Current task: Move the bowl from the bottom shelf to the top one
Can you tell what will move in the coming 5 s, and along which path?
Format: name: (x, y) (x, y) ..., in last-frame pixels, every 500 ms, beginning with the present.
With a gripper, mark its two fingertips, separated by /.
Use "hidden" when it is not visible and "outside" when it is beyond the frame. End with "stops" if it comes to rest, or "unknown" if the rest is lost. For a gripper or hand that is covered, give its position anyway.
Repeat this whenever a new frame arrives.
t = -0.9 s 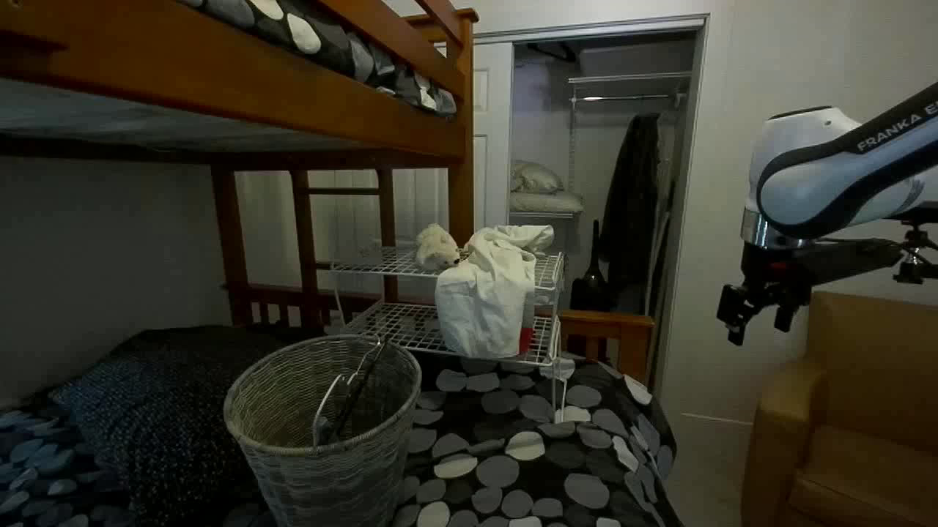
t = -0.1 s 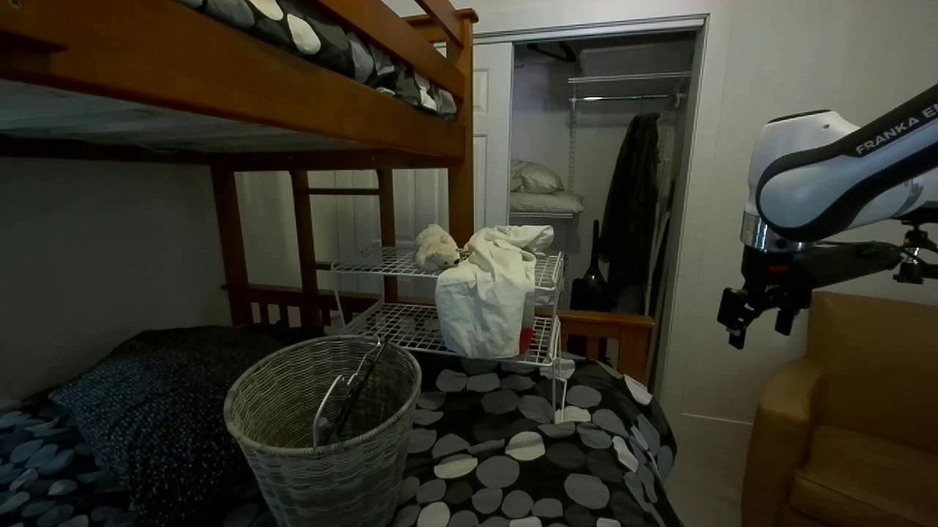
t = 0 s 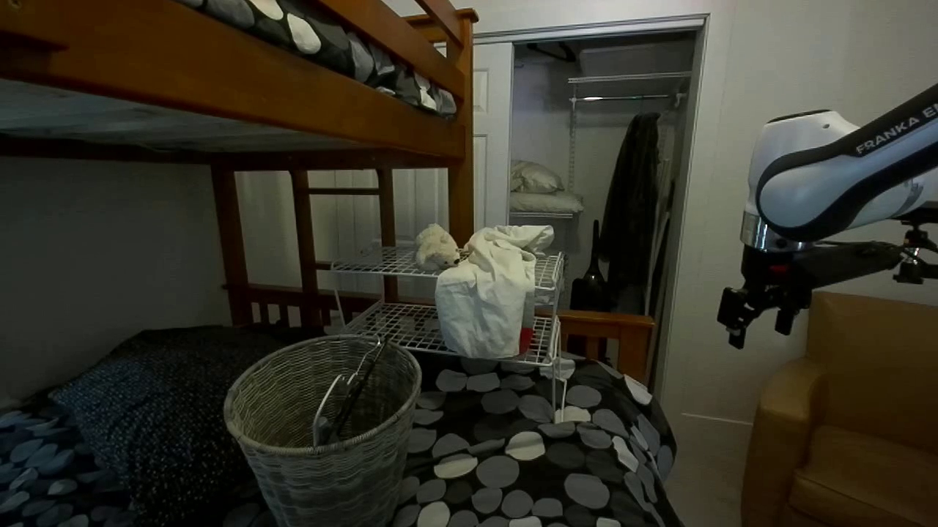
gripper: (779, 332)/(737, 346) (680, 333)/(652, 357) (620, 354)/(600, 389) (603, 334)/(588, 373) (570, 293)/(569, 333) (566, 336)/(560, 376) (544, 330)/(536, 370) (531, 337)/(521, 375) (512, 332)/(501, 368) (509, 333)/(499, 361) (501, 350)/(498, 358)

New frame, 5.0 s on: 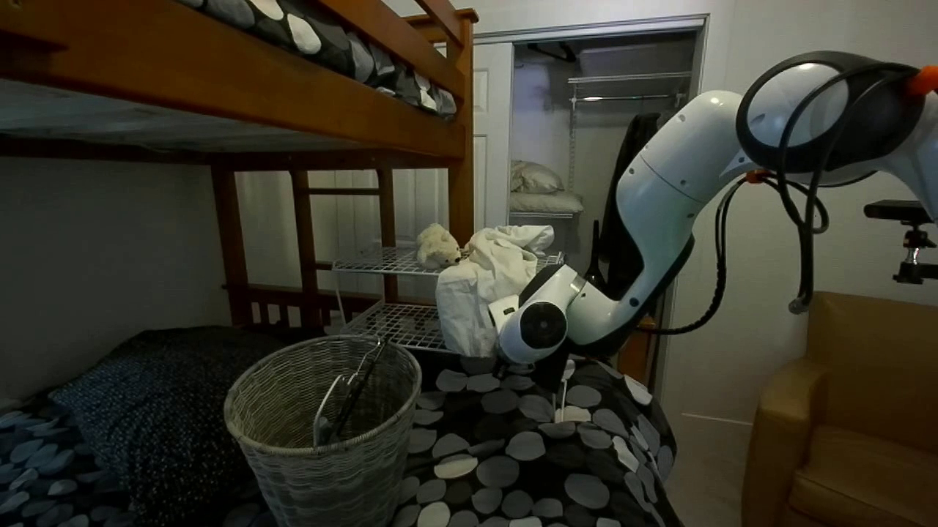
red bowl: hidden hidden (482, 367) (462, 346) (494, 229) (542, 198) (576, 226) (564, 229) (549, 231) (536, 239) (539, 244)
gripper: (501, 350)/(498, 358) (488, 347)/(487, 349) (481, 404)/(481, 406) (450, 378)/(450, 380) (490, 237)/(490, 239) (539, 200)/(538, 201) (565, 244)/(564, 245) (548, 240)/(548, 242) (540, 244)/(540, 245) (522, 253)/(521, 254) (537, 259)/(532, 265)

